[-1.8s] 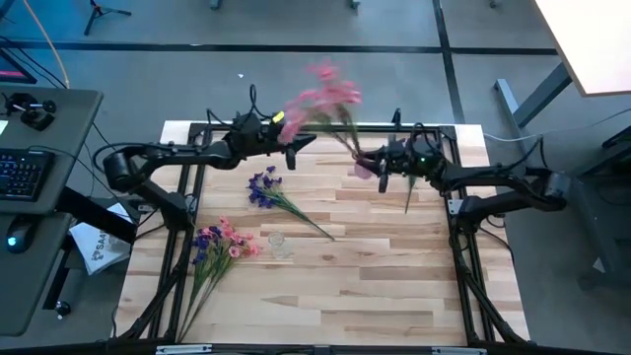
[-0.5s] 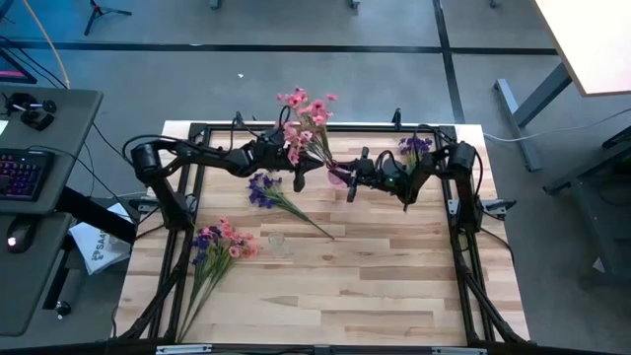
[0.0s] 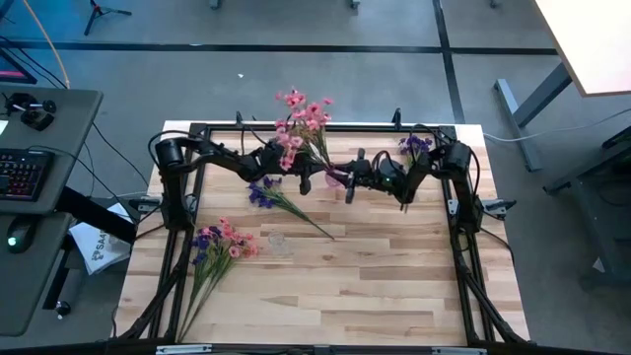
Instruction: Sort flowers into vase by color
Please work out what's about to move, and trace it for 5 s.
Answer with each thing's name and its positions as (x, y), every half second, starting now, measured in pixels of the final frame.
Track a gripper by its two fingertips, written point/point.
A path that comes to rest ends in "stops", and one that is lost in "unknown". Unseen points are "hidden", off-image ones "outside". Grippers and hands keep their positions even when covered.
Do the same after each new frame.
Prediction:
pink flower bunch: (308, 132) (307, 131) (309, 131) (311, 131) (342, 159) (352, 166) (349, 160) (336, 152) stops
robot's left gripper: (327, 168)/(327, 168) (328, 168)/(328, 168) (328, 168)/(328, 168) (328, 169)/(328, 169) (330, 171)/(330, 171) (328, 166)/(328, 166) (327, 166)/(327, 166) (324, 167)/(324, 167) (319, 154)/(319, 154) (309, 147)/(309, 147) (293, 147)/(293, 147)

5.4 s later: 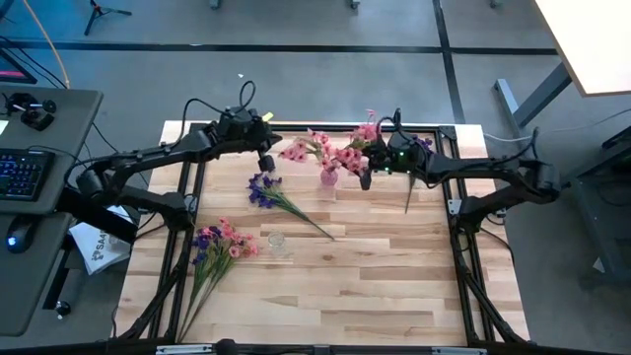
robot's left gripper: (281, 138)/(281, 138) (278, 132)/(278, 132) (278, 150)/(278, 150) (257, 199)/(257, 199) (238, 246)/(238, 246) (210, 279)/(211, 281) (205, 319)/(207, 322) (209, 290)/(213, 295) (204, 285)/(211, 293) (203, 292)/(210, 299) (208, 293)/(210, 295)
robot's right gripper: (341, 163)/(345, 151) (353, 161)/(357, 149) (371, 176)/(375, 165) (384, 219)/(383, 207) (362, 226)/(365, 218) (350, 244)/(353, 237) (363, 261)/(365, 250) (363, 257)/(365, 246) stops

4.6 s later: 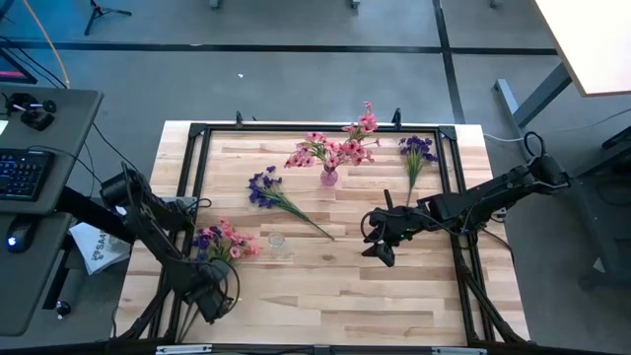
pink flower bunch: (223, 263) (233, 260) (243, 244) (252, 203) (265, 175) (283, 177) (299, 182) (302, 184) (306, 188) (308, 179) (307, 174)
purple flower bunch: (204, 266) (210, 264) (217, 261) stops
robot's left gripper: (202, 288)/(209, 295) (211, 294)/(212, 294) (231, 273)/(231, 273) (254, 238)/(254, 238) (271, 201)/(271, 201) (292, 211)/(292, 211) (304, 219)/(304, 219) (305, 216)/(305, 216) (296, 208)/(295, 207) (266, 186)/(266, 187) (282, 194)/(280, 193)
robot's right gripper: (362, 254)/(364, 243) (362, 254)/(364, 242) (357, 255)/(358, 243) (345, 246)/(340, 234) (331, 207)/(331, 183) (297, 200)/(295, 180) (295, 200)/(292, 182) (291, 204)/(289, 198) (292, 197)/(292, 197) (293, 181)/(293, 181) (292, 180)/(292, 180)

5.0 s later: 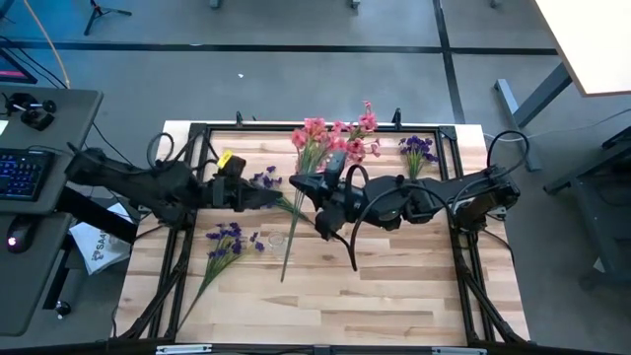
pink flower bunch: (307, 174) (305, 175) (298, 177) (302, 169) (305, 164) (305, 156) (300, 149) (295, 122) (292, 104) (300, 100) (322, 108)
robot's left gripper: (282, 194)/(280, 193) (289, 199)/(287, 198) (290, 211)/(286, 210) (288, 210)/(282, 208) (289, 204)/(283, 203) (290, 207)/(285, 207) (292, 207)/(289, 206) (276, 191)/(276, 191) (244, 151)/(244, 151) (282, 175)/(282, 175) (292, 179)/(292, 179)
robot's right gripper: (292, 180)/(292, 180) (289, 183)/(289, 183) (283, 185)/(283, 185) (286, 177)/(286, 177) (288, 170)/(288, 170) (288, 164)/(288, 164) (282, 163)/(282, 163) (282, 166)/(284, 161) (293, 182)/(304, 158) (335, 195)/(337, 172) (339, 213)/(344, 192)

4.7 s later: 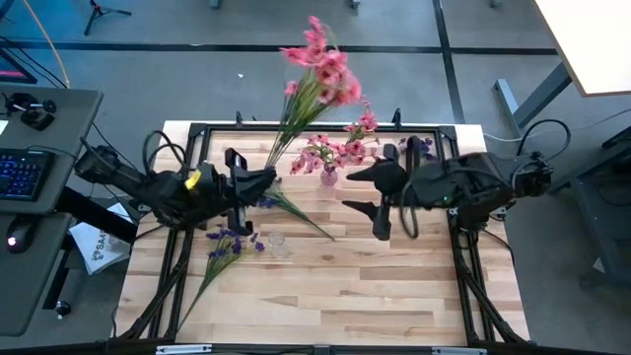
pink flower bunch: (305, 100) (333, 114) (361, 128) (376, 145) (382, 165) (387, 184) (385, 206) (367, 219) (339, 205) (331, 185) (332, 171)
robot's left gripper: (275, 172)/(275, 172) (304, 182)/(304, 182) (315, 186)/(315, 186) (324, 184)/(324, 184) (324, 181)/(325, 183) (271, 164)/(274, 175) (271, 185)/(274, 193) (271, 180)/(274, 187) stops
robot's right gripper: (343, 202)/(347, 180) (330, 199)/(335, 179) (331, 177)/(328, 157) (330, 177)/(327, 156) (329, 166)/(329, 165) (366, 187)/(366, 187) (356, 237)/(356, 237) (338, 222)/(338, 222) (320, 192)/(320, 192) (320, 176)/(320, 176) (320, 168)/(320, 168)

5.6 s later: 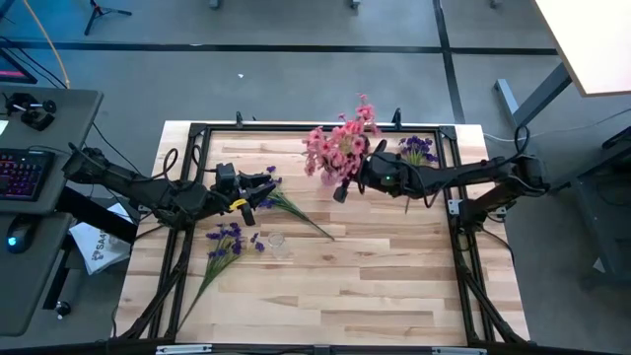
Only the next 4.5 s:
pink flower bunch: (339, 142) (339, 140) (338, 139) (339, 138) (339, 137) (338, 135) (330, 133) (326, 144) (327, 165) (329, 185)
pink flower bunch: (334, 158) (334, 157) (334, 158) (343, 156) (349, 153) (350, 147) (349, 143) (347, 140) (346, 136) (344, 132)
pink glass vase: (328, 176) (328, 176) (328, 176) (329, 176) (329, 176) (328, 174) (321, 167) (312, 163) (305, 161) (298, 159)
robot's left gripper: (271, 177)/(275, 185) (272, 179)/(276, 187) (272, 179)/(276, 187) (272, 180)/(276, 188) (271, 178)/(275, 186) (271, 175)/(275, 183) (270, 175)/(275, 182) (270, 169)/(275, 176) (273, 153)/(278, 159) (270, 147)/(276, 153)
robot's right gripper: (323, 158)/(323, 158) (322, 158)/(327, 150) (320, 167)/(331, 150) (331, 166)/(340, 149) (338, 164)/(345, 149) (340, 155)/(340, 154) (339, 152)/(339, 152) (339, 150)/(339, 150) (341, 140)/(341, 140) (331, 140)/(331, 140)

